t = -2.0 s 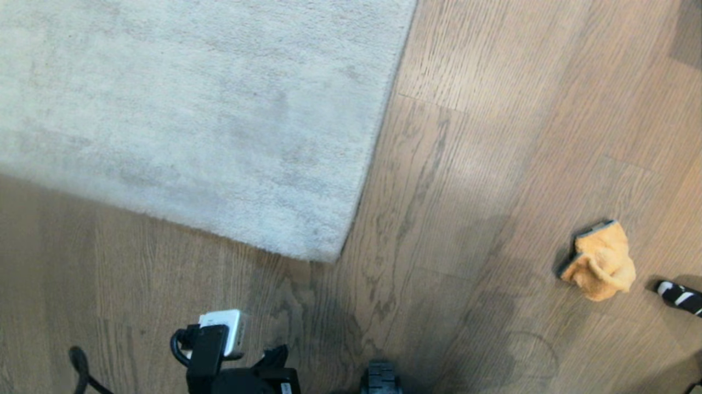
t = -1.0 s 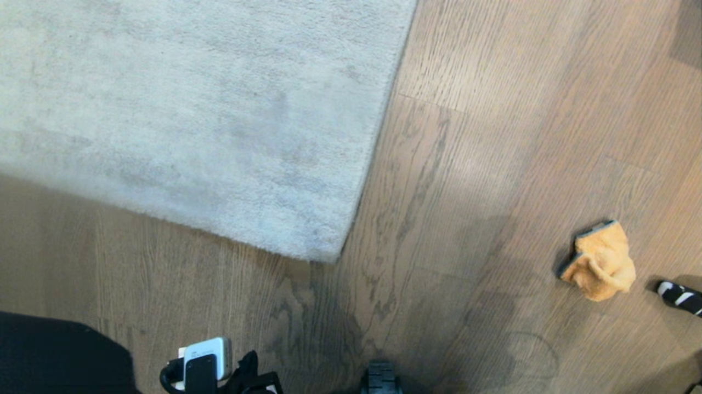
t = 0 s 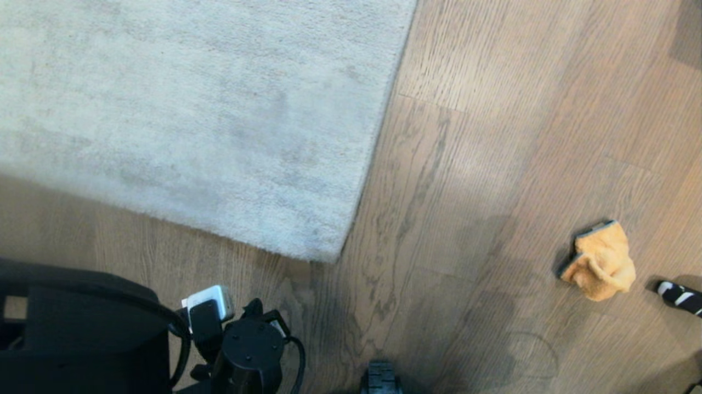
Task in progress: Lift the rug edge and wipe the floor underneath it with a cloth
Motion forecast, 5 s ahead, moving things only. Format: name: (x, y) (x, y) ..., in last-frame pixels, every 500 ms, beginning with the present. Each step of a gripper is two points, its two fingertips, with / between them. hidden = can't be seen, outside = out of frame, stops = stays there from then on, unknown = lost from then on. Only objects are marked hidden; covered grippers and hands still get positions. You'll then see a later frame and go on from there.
robot's left gripper: (257, 306)/(258, 305) (275, 284)/(276, 283) (269, 289)/(289, 278) (264, 292)/(301, 273) (272, 278)/(313, 256) (284, 270)/(327, 250) (288, 271)/(332, 253) (290, 263)/(334, 246) (292, 253)/(335, 235) (298, 242)/(343, 224) (307, 247)/(354, 231)

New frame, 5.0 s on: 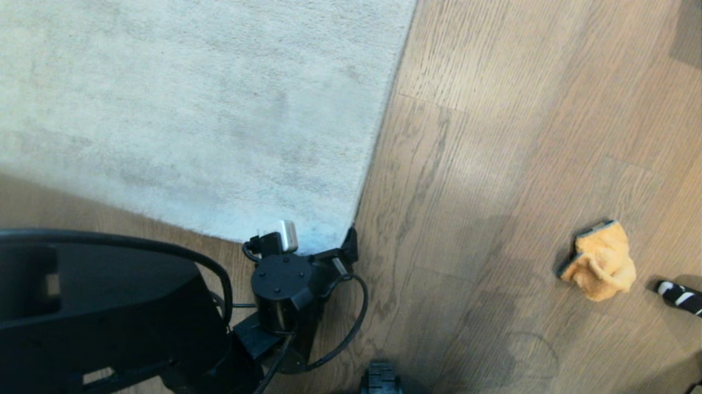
light grey rug: (200, 114) (200, 114) (200, 114) (200, 114) (200, 113) (200, 111) (199, 110) (199, 108) (196, 107) (190, 105) (170, 94)
robot's left gripper: (307, 247)/(354, 231) (295, 257)/(343, 241) (280, 252)/(327, 237) (277, 240)/(324, 223) (271, 222)/(318, 205) (286, 214)/(333, 196) (296, 209)/(330, 196) (299, 203)/(323, 194) (280, 194)/(307, 187) (225, 178)/(255, 172) (168, 169)/(201, 160)

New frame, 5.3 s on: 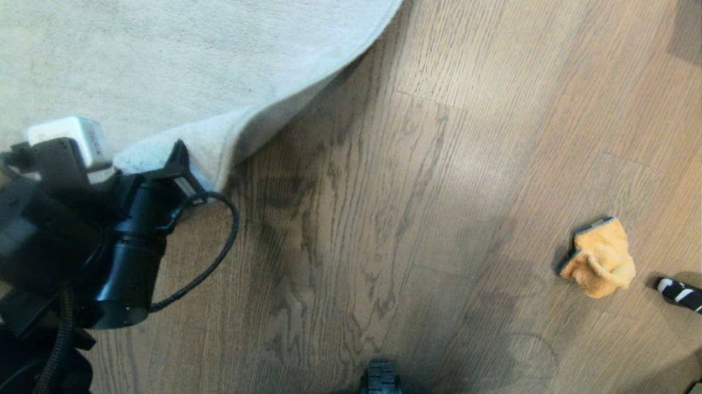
light grey rug: (157, 88) (142, 83) (128, 79) (113, 74) (89, 68) (69, 63) (66, 62) (71, 63) (77, 66) (83, 68) (88, 70)
robot's left gripper: (133, 162)/(169, 153) (97, 144)/(136, 134) (61, 114)/(105, 105) outside/(28, 70) outside outside outside outside outside outside outside

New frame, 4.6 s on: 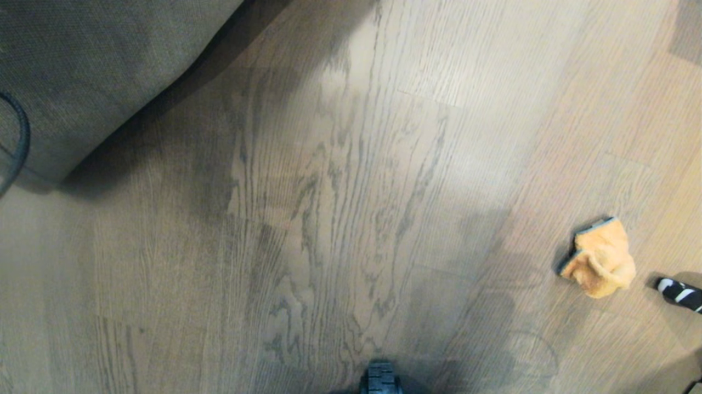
light grey rug: (84, 69) (89, 71) (92, 72) (96, 73) (97, 74) stops
orange cloth with grey trim: (599, 260) (599, 260) (599, 260) (599, 260) (599, 260) (599, 260) (599, 260) (601, 260) (588, 263) (578, 266) (584, 263)
robot's right gripper: outside (694, 385)/(695, 385) (636, 314)/(638, 314) (617, 270)/(649, 271) (606, 272)/(655, 275) (591, 252)/(642, 255) (597, 254)/(651, 258) (604, 257)/(637, 260) (603, 266)/(604, 267) (589, 266)/(590, 266) (604, 267)/(605, 267)

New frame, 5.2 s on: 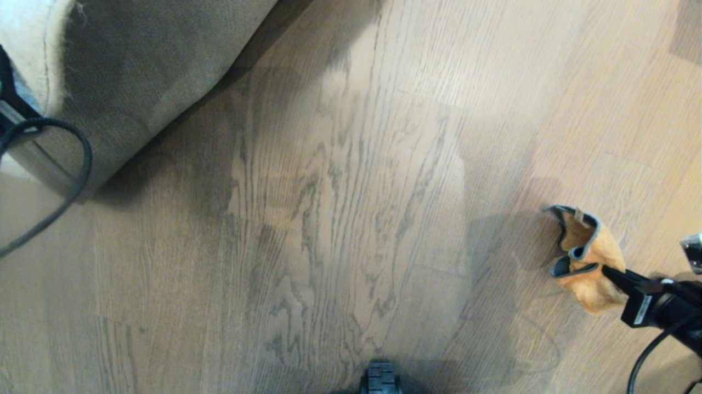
orange cloth with grey trim: (589, 259) (589, 255) (512, 242) (427, 229) (352, 232) (330, 227) (326, 221) (327, 213) (336, 189) (341, 181) (313, 205)
robot's left gripper: outside outside outside/(1, 60) outside/(11, 68) outside/(17, 75) outside/(17, 75) outside/(15, 76) outside/(13, 82) stops
robot's right gripper: (610, 266)/(612, 266) (612, 264)/(613, 263) (546, 249)/(547, 248) (422, 234)/(423, 234) (341, 237)/(342, 236) (317, 236)/(318, 236) (311, 226)/(312, 226) (324, 213)/(325, 213) (347, 182)/(348, 182) (347, 177)/(348, 177) (299, 205)/(300, 205)

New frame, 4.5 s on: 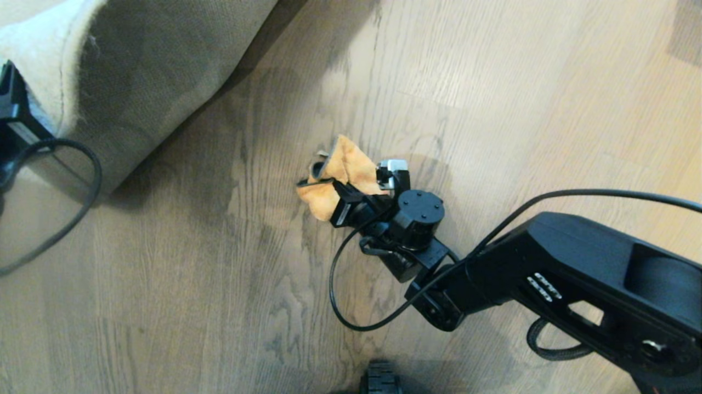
orange cloth with grey trim: (341, 181) (311, 206) (281, 232) (265, 247) (278, 238) (293, 217) (318, 180) (354, 139) (378, 113) (339, 160) (292, 217)
robot's left gripper: outside/(14, 83) outside/(13, 83) outside/(13, 90) outside/(16, 94) outside/(17, 96) outside/(18, 96) outside/(19, 97) outside/(21, 99) stops
robot's right gripper: (346, 178)/(346, 178) (296, 208)/(297, 207) (256, 243)/(258, 243) (249, 277)/(251, 277) (281, 249)/(282, 249) (299, 213)/(300, 213) (343, 175)/(344, 175) (398, 140)/(398, 140) (422, 126)/(423, 127) (354, 173)/(355, 173) (288, 227)/(289, 227)

